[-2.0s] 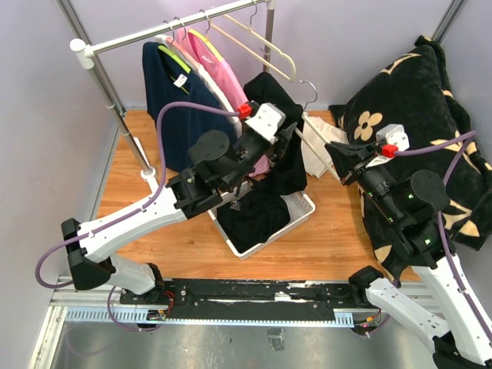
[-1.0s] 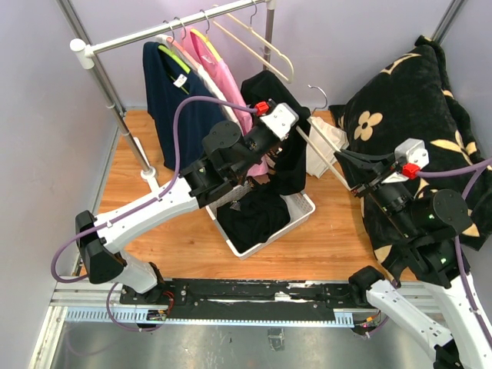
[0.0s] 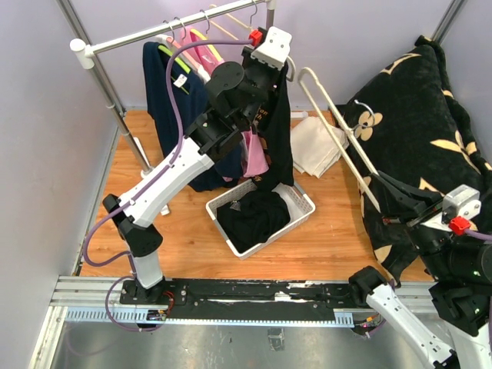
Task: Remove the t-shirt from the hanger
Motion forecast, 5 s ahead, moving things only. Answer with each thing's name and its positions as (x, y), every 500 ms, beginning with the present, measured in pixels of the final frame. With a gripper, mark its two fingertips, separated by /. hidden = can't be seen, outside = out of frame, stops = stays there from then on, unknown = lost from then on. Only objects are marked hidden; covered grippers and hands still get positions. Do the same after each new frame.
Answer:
black t-shirt: (272, 129) (282, 117) (274, 109) (271, 109) (265, 108) (250, 126) (276, 163) (266, 187) (265, 208) (267, 213) (269, 215)
cream hanger: (343, 138) (374, 132) (374, 133) (374, 133) (374, 133) (371, 133) (365, 133) (350, 134) (343, 132) (338, 131) (331, 132)
robot's left gripper: (272, 46)/(273, 46) (283, 36)/(284, 37) (270, 1)/(271, 2) (267, 5)/(268, 5) outside (255, 13)/(256, 14) (283, 85)/(284, 85) (246, 134)/(246, 134) (251, 174)/(252, 174) (270, 200)/(271, 200) (275, 211)/(275, 211)
robot's right gripper: (374, 170)/(375, 169) (393, 165)/(395, 164) (392, 165)/(394, 164) (393, 165)/(394, 165) (392, 165)/(394, 165) (390, 164)/(392, 164) (385, 163)/(386, 163) (366, 159)/(368, 158) (358, 155)/(359, 155) (355, 154)/(356, 154) (352, 155)/(354, 155)

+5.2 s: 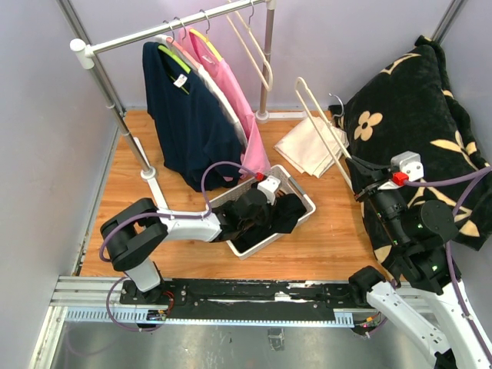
cream hanger: (328, 132) (328, 127) (321, 122) (309, 117) (297, 112) (288, 102) (264, 77) (244, 54) (234, 42) stops
robot's left gripper: (275, 211)/(276, 211) (266, 198)/(280, 208) (261, 184)/(277, 197) (251, 184)/(267, 195) (249, 184)/(266, 195) (249, 184)/(266, 195) (242, 180)/(262, 194) (231, 178)/(254, 195) (223, 176)/(248, 191) stops
robot's right gripper: (347, 156)/(349, 156) (343, 151)/(345, 151) (351, 141)/(352, 140) (328, 132)/(329, 131) (318, 130)/(319, 129) (315, 125)/(316, 125) (289, 91)/(290, 90) (265, 70)/(266, 69) (254, 50)/(255, 49) (253, 49)/(255, 48) (261, 56)/(275, 48)

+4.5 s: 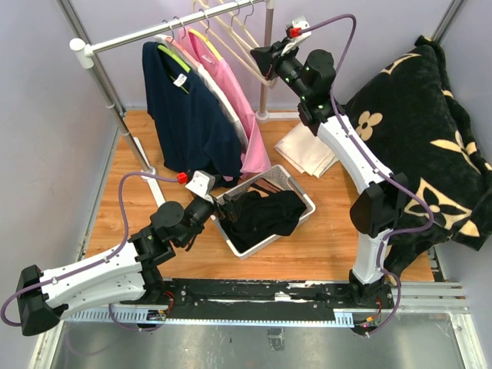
pink t-shirt: (229, 101) (229, 101) (229, 101) (229, 101) (229, 101) (230, 100) (234, 99) (240, 97) (250, 101) (261, 112) (279, 126)
yellow hanger: (211, 52) (211, 52) (211, 52) (211, 52) (211, 52) (211, 52) (214, 52) (219, 50) (230, 53) (247, 62) (270, 73)
robot's left gripper: (220, 176)/(246, 190) (221, 176)/(247, 190) (225, 180)/(251, 193) (222, 179)/(247, 192) (218, 180)/(243, 193) (215, 181)/(241, 193) (215, 181)/(240, 193) (217, 182)/(242, 194) (216, 177)/(242, 189) (220, 156)/(248, 169) (221, 111)/(253, 121)
robot's right gripper: (253, 49)/(255, 48) (263, 56)/(277, 47) (267, 63)/(282, 51) (235, 84)/(246, 74) (225, 81)/(234, 74) (225, 78)/(230, 75) (231, 75)/(234, 73) (239, 66)/(242, 63) (245, 66)/(249, 64) (272, 85)/(276, 82) (307, 108)/(311, 105)

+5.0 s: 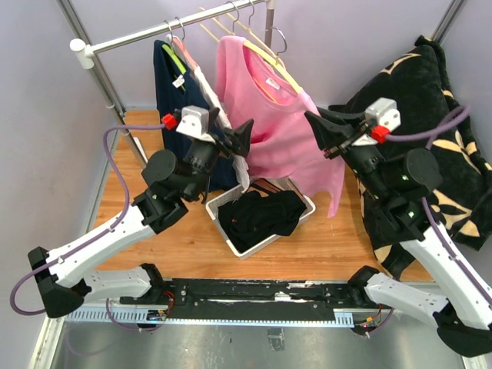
pink t-shirt: (280, 127) (289, 141) (293, 144) (294, 147) (292, 146) (292, 150) (293, 155) (293, 157) (292, 157) (290, 155) (286, 146)
yellow hanger: (271, 74) (281, 92) (286, 96) (288, 100) (286, 99) (284, 103) (282, 109) (282, 111) (281, 111) (277, 111) (269, 97)
robot's left gripper: (220, 108)/(253, 118) (234, 83)/(265, 94) (245, 82)/(257, 86) (273, 96)/(273, 96) (279, 120)/(288, 133) (251, 88)/(275, 110) (272, 79)/(293, 101) (283, 90)/(287, 95) (286, 91)/(289, 94) (278, 88)/(281, 90) (268, 76)/(271, 78)
robot's right gripper: (308, 110)/(313, 107) (318, 128)/(322, 125) (323, 134)/(327, 131) (322, 136)/(326, 133) (317, 133)/(321, 130) (317, 136)/(321, 133) (310, 142)/(314, 140) (310, 142)/(313, 140) (308, 142)/(313, 139) (303, 149)/(322, 136) (317, 160)/(340, 144)

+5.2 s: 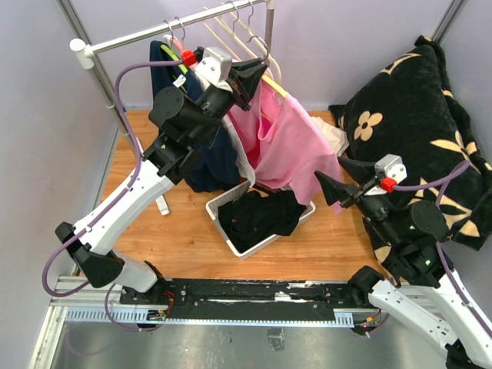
pink t-shirt: (284, 138) (283, 141) (287, 146) (285, 144) (281, 141) (261, 149) (262, 157) stops
yellow hanger: (264, 85) (264, 84) (264, 87) (263, 88) (262, 90) (278, 116) (284, 135) (288, 146) (291, 148) (292, 145) (294, 144)
robot's left gripper: (262, 60)/(265, 62) (260, 58)/(263, 60) (238, 46)/(242, 48) (234, 45)/(237, 46) (235, 45)/(238, 47) (259, 68)/(262, 70) (269, 95)/(272, 97) (277, 105)/(279, 107) (280, 110)/(283, 112) (281, 105)/(283, 107) (282, 105)/(284, 107)
robot's right gripper: (316, 169)/(335, 156) (331, 171)/(332, 171) (357, 175)/(357, 175) (370, 179)/(371, 179) (353, 176)/(359, 176) (342, 163)/(364, 157) (350, 148)/(376, 135) (306, 155)/(328, 140) (299, 157)/(317, 144) (300, 157)/(313, 147) (306, 155)/(308, 153)

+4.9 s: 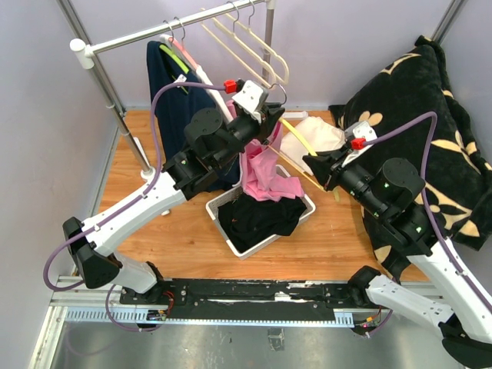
pink t-shirt: (264, 159) (265, 154) (266, 152) (268, 150) (269, 146) (269, 131) (267, 119) (260, 111) (251, 111) (261, 122) (273, 142)
yellow hanger: (294, 145) (299, 144) (302, 144) (305, 145) (312, 144) (329, 135) (362, 130) (383, 127) stops
robot's left gripper: (281, 105)/(284, 107) (268, 101)/(288, 115) (258, 105)/(281, 122) (266, 110)/(279, 119) (265, 100)/(265, 101) (252, 62)/(252, 62) (263, 62)/(264, 63) (251, 27)/(252, 28) (245, 2)/(246, 3) (269, 33)/(269, 33) (287, 86)/(287, 87)
robot's right gripper: (306, 155)/(308, 153) (314, 154)/(316, 153) (319, 156)/(321, 154) (321, 159)/(324, 157) (330, 162)/(332, 160) (359, 173)/(362, 171) (390, 169)/(393, 168) (396, 164)/(399, 164) (396, 166)/(400, 166) (396, 166)/(400, 166) (391, 166)/(394, 166)

